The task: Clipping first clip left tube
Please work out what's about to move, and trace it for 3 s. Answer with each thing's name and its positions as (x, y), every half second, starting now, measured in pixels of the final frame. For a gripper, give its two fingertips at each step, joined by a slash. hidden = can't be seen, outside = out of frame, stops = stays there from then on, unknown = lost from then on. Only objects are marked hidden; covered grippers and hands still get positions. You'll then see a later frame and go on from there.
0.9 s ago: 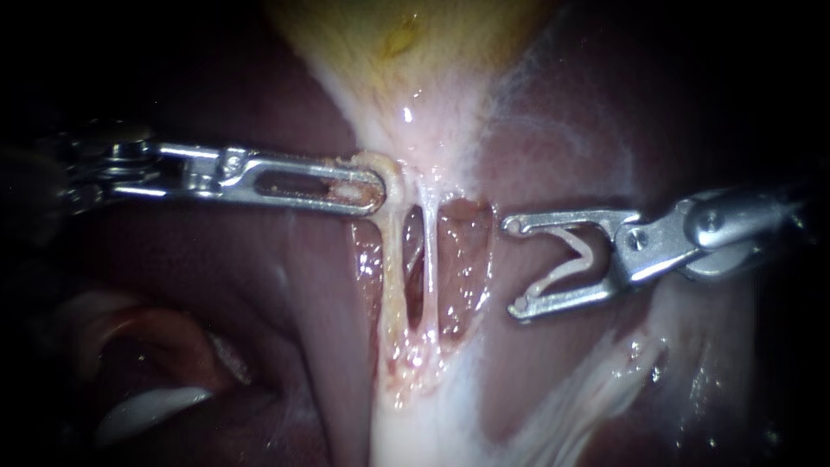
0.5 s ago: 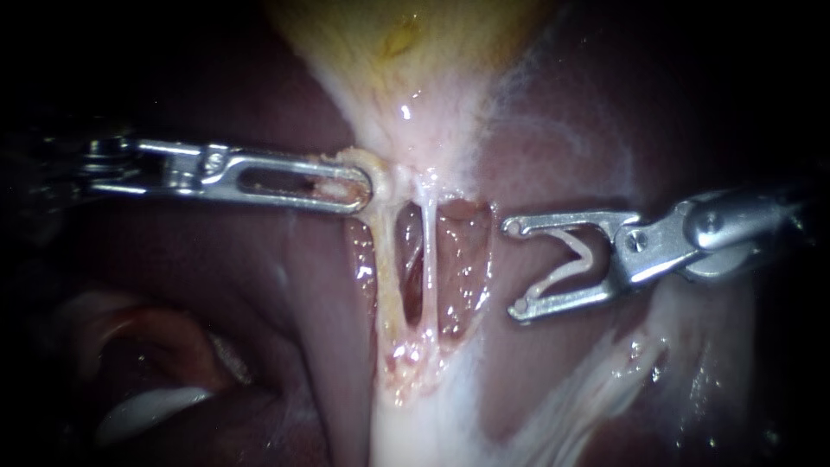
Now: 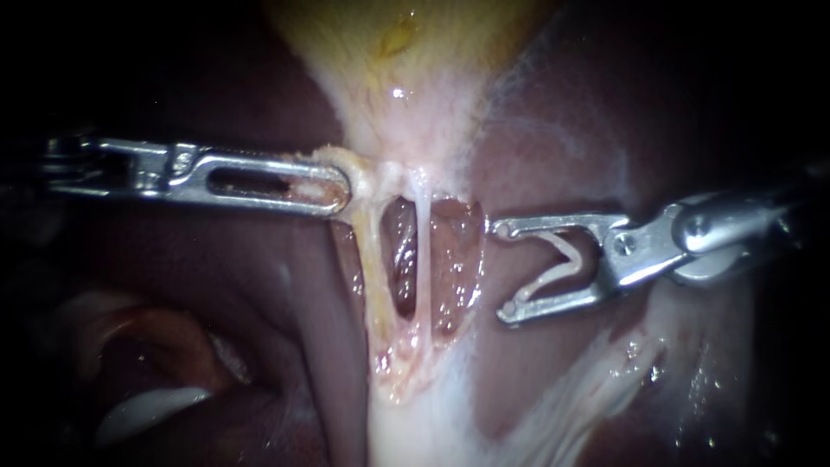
white surgical clip: (545, 270) (466, 299) (427, 316) (400, 334) (376, 338) (364, 338) (364, 333)
right gripper: (494, 230)/(499, 317) (422, 261)/(420, 342) (387, 279)/(381, 360) (357, 300)/(354, 377) (329, 310)/(329, 377) (317, 331)/(316, 354) (318, 330)/(317, 345)

